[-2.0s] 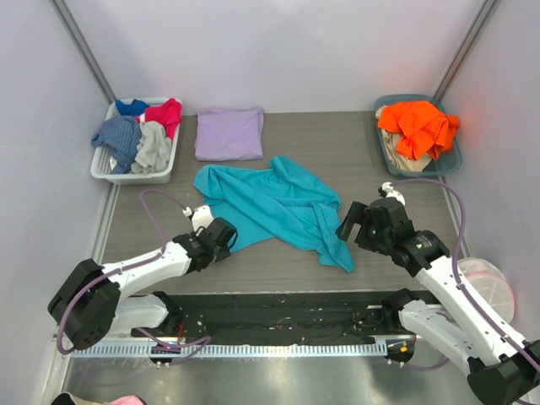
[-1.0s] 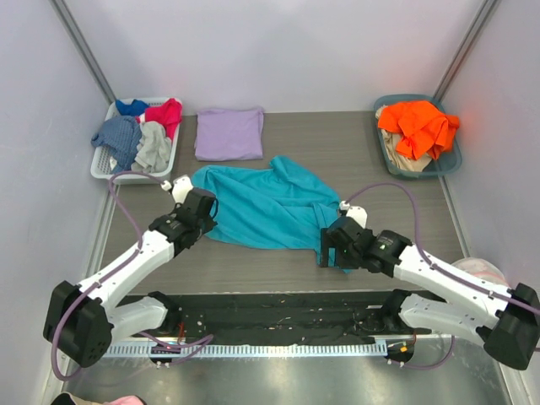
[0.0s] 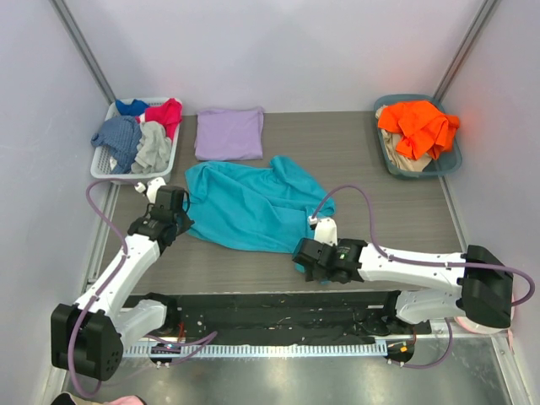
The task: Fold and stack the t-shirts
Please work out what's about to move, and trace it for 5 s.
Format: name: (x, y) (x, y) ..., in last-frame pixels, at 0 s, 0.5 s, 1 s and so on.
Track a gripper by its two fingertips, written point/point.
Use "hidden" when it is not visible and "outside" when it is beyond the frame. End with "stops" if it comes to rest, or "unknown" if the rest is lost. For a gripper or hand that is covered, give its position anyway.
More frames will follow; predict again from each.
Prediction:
teal t-shirt: (256, 208) (256, 208) (256, 208) (256, 208) (256, 208) (256, 208) (256, 207) (253, 205) (250, 207) (268, 215) (292, 180)
robot's left gripper: (183, 223)/(183, 222) (183, 223)/(184, 223) (184, 223)/(184, 223) (183, 223)/(183, 223) (183, 226)/(183, 226) (183, 227)/(183, 227) (181, 225)/(181, 224) (140, 179)/(140, 179) (106, 159)/(107, 159) (154, 140)/(154, 140) (187, 115)/(187, 114)
robot's right gripper: (311, 272)/(330, 269) (316, 277)/(331, 275) (323, 276)/(325, 276) (320, 273)/(329, 272) (320, 275)/(329, 274) (319, 277)/(324, 276) (319, 263)/(319, 263) (346, 181)/(346, 181) (413, 132)/(413, 132) (391, 126)/(391, 126) (360, 89)/(361, 89)

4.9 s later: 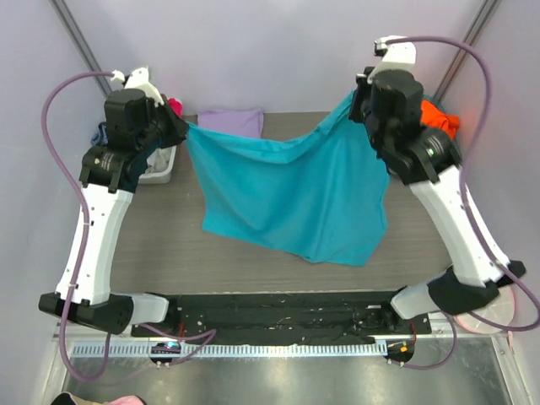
teal t-shirt: (295, 189) (280, 139) (281, 145) (289, 195) (288, 203) (280, 182) (279, 188) (281, 193) (281, 196) stops
robot's left gripper: (188, 124)/(188, 124) (190, 66)/(190, 66) (169, 115)/(169, 115) (155, 118)/(155, 118) (197, 79)/(198, 79) (177, 153)/(177, 153) (196, 231)/(196, 231) (192, 237)/(192, 237) (175, 232)/(191, 221) (174, 231)/(198, 215) (181, 234)/(204, 220)
robot's right gripper: (359, 92)/(359, 92) (381, 43)/(381, 43) (401, 89)/(401, 89) (407, 87)/(407, 87) (364, 58)/(364, 58) (383, 138)/(383, 138) (349, 229)/(349, 229) (350, 238)/(350, 238) (349, 225)/(371, 236) (325, 226)/(353, 229) (320, 225)/(348, 227)

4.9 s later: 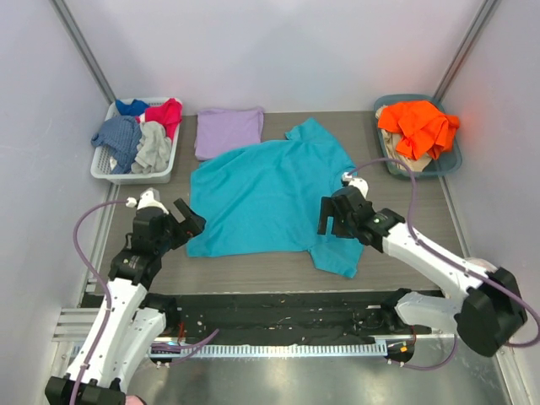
teal t-shirt: (281, 198) (281, 198) (281, 200) (286, 208) (294, 220) stops
robot's left gripper: (180, 234)/(204, 219) (181, 234)/(204, 221) (181, 235)/(204, 221) (180, 235)/(203, 221) (180, 236)/(204, 221) (199, 177)/(224, 167) (220, 172)/(235, 169) (222, 171)/(236, 169) (222, 167)/(235, 166) (223, 169)/(231, 168) (227, 170)/(227, 170)
robot's right gripper: (321, 226)/(349, 229) (314, 205)/(341, 206) (315, 214)/(341, 217) (322, 222)/(348, 229) (335, 241)/(362, 251) stops

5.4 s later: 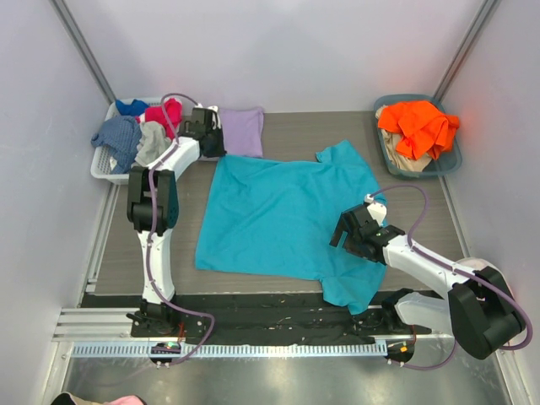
teal t-shirt: (295, 221) (295, 221) (294, 221) (294, 221) (294, 221) (294, 221) (295, 218) (298, 208) (299, 202) stops
robot's left gripper: (224, 154)/(224, 154) (220, 153)/(220, 153) (204, 154)/(224, 152) (180, 140)/(208, 132) (195, 203)/(223, 194) (179, 219)/(207, 209) (175, 228)/(203, 218) (172, 232)/(201, 221) (174, 229)/(203, 219) (191, 241)/(217, 230) (195, 242)/(221, 231)
robot's right gripper: (335, 242)/(362, 253) (335, 242)/(362, 253) (335, 242)/(362, 253) (335, 242)/(362, 253) (326, 202)/(354, 210) (320, 197)/(347, 199) (323, 189)/(349, 192) (322, 172)/(347, 175) (324, 160)/(350, 163) (329, 203)/(358, 211) (354, 236)/(380, 255)

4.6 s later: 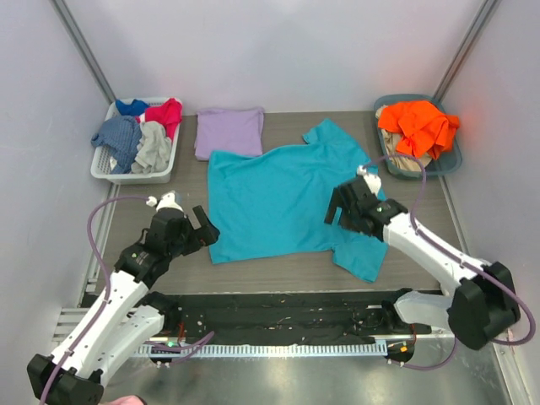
teal t-shirt: (300, 202) (300, 202) (300, 202) (300, 202) (299, 200) (297, 195) (295, 190) stops
robot's left gripper: (192, 241)/(218, 231) (196, 241)/(221, 231) (198, 244)/(223, 234) (200, 242)/(224, 232) (224, 191)/(247, 186) (242, 206)/(264, 205) (237, 194)/(259, 193) (226, 182)/(249, 180) (211, 198)/(238, 192) (199, 235)/(227, 228) (197, 236)/(225, 229)
robot's right gripper: (331, 218)/(359, 227) (356, 239)/(381, 258) (358, 250)/(383, 270) (353, 251)/(378, 269) (319, 193)/(348, 198) (315, 202)/(342, 202) (306, 192)/(332, 192) (306, 183)/(332, 184) (343, 202)/(371, 214) (355, 247)/(376, 261) (356, 253)/(374, 266)

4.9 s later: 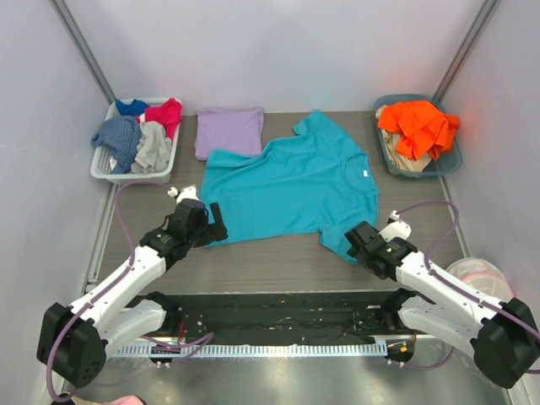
robot's left gripper: (198, 236)/(225, 229) (196, 237)/(224, 230) (195, 237)/(223, 230) (192, 238)/(219, 231) (200, 241)/(216, 237) (202, 242)/(215, 238) (208, 240)/(208, 240) (203, 231)/(203, 231) (194, 240)/(195, 240) (198, 220)/(199, 220) (200, 215)/(200, 215)
robot's right gripper: (357, 252)/(375, 265) (353, 255)/(369, 267) (353, 256)/(363, 264) (358, 260)/(358, 260) (358, 260)/(358, 260) (358, 260)/(358, 260) (359, 260)/(359, 261) (368, 247)/(368, 247) (378, 252)/(378, 252) (362, 217)/(362, 217) (362, 191)/(362, 191)

